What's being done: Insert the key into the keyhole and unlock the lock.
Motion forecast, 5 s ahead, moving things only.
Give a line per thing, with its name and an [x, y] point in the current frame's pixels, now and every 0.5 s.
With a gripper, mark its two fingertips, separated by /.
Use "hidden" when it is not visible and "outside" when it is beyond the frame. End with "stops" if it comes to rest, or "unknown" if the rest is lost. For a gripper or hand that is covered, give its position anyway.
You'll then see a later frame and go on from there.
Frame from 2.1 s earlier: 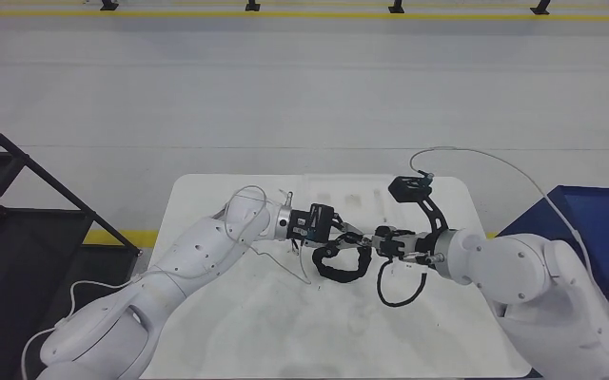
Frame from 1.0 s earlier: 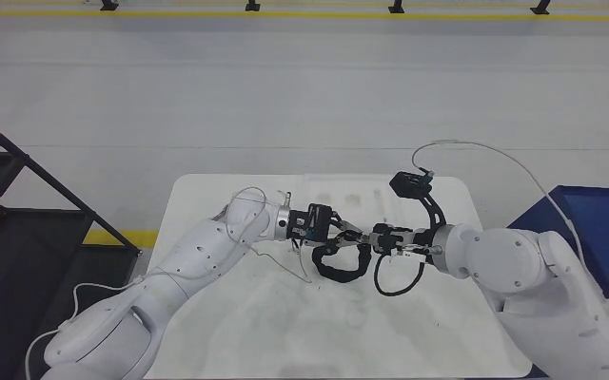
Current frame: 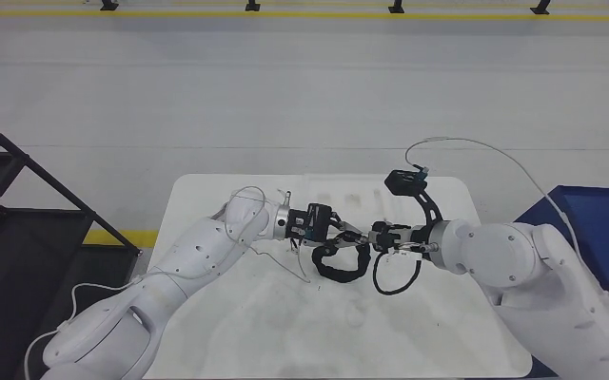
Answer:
silver key: [367, 238] [366, 238] [365, 237] [364, 234] [362, 231] [361, 230] [361, 229] [362, 234] [363, 241] [361, 245] [356, 255]
robot's right gripper: [368, 235]/[369, 235] [367, 236]/[367, 236] [356, 228]/[376, 227] [355, 269]/[394, 226] [355, 276]/[390, 227] [356, 270]/[385, 214] [349, 277]/[375, 220] [372, 274]/[386, 208] [370, 258]/[373, 230] [367, 244]/[369, 235] [364, 236]/[364, 235]

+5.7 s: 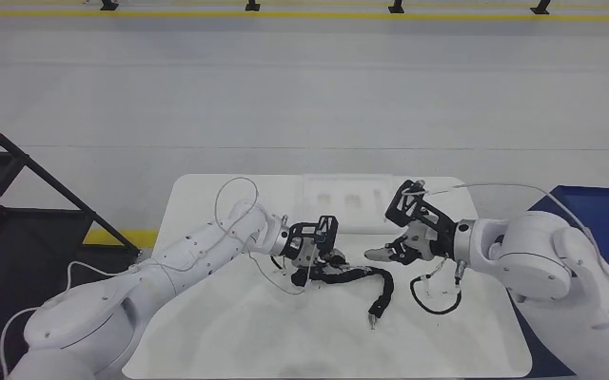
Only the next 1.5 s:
silver key: [350, 268] [356, 297] [362, 309] [362, 309]
robot's left gripper: [344, 267]/[344, 269] [346, 263]/[342, 298] [321, 184]/[318, 239] [290, 125]/[293, 184]
robot's right gripper: [366, 259]/[394, 206] [365, 255]/[391, 204] [358, 241]/[372, 186] [369, 206]/[379, 148]

